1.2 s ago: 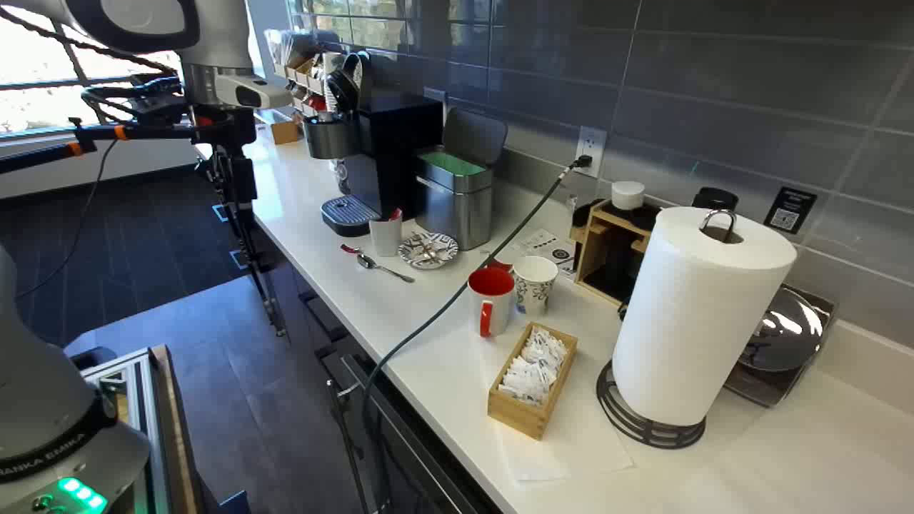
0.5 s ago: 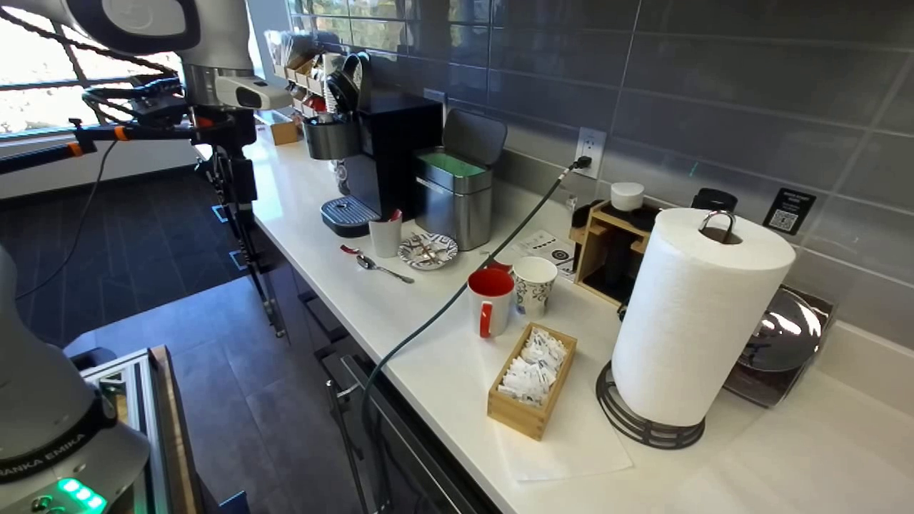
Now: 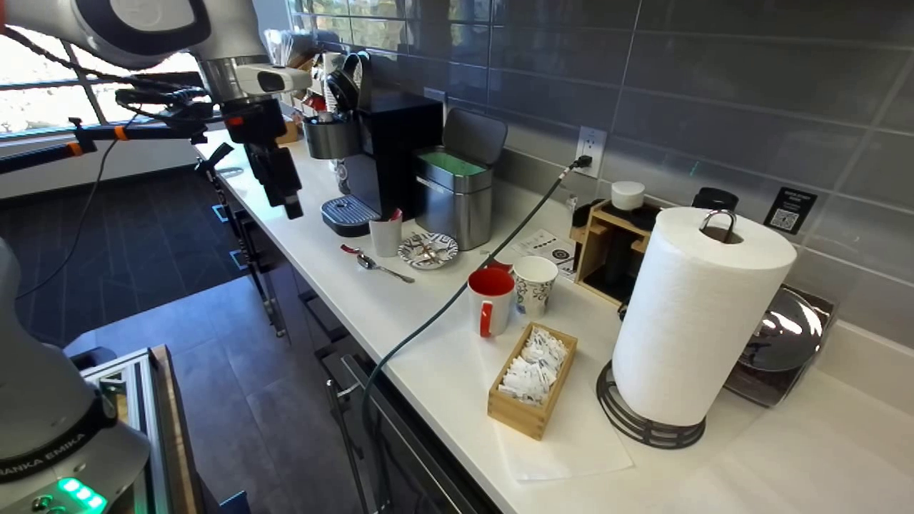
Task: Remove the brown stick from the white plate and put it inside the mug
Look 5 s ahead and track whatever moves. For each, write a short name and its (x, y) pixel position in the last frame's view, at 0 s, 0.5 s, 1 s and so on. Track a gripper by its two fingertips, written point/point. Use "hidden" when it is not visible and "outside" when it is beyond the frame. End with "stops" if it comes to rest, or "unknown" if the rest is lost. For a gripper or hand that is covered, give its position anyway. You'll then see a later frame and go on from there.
gripper: (296, 218)/(278, 207) (403, 187)/(371, 196) (453, 119)/(419, 136) (454, 118)/(420, 135) (425, 146)/(390, 160) (411, 182)/(373, 195) (419, 204)/(383, 219) (424, 209)/(390, 224) (426, 233)/(392, 246) (434, 239)/(405, 250) (440, 249)/(418, 256)

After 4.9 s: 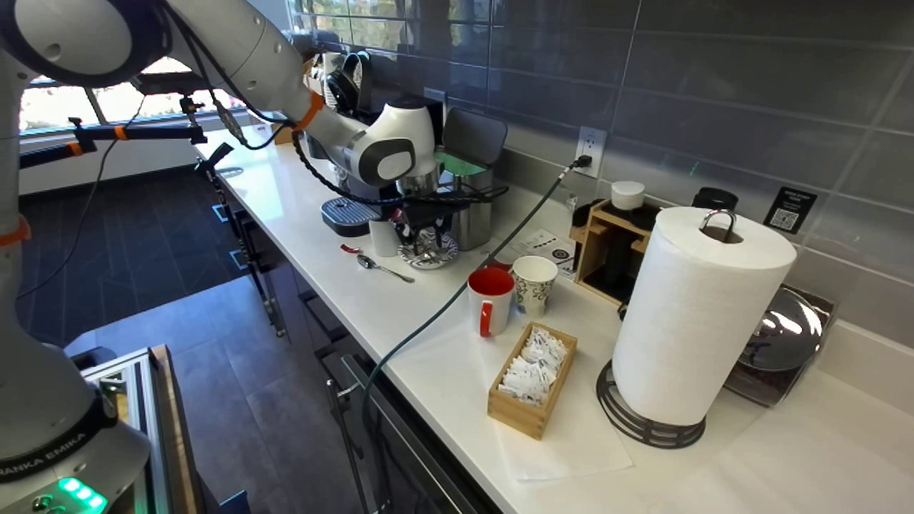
brown stick: (428, 250) (428, 250) (431, 252) (432, 241) (452, 235) (470, 234) (471, 242) (483, 255) (487, 268) (489, 280) (490, 287)
gripper: (438, 247)/(417, 254) (440, 253)/(424, 259) (435, 257)/(434, 258) (432, 240)/(431, 241) (454, 230)/(453, 231) (482, 224)/(479, 225) (474, 224)/(472, 226) (483, 239)/(481, 241) (501, 240)/(490, 247) (495, 229)/(460, 248) (444, 236)/(394, 255)

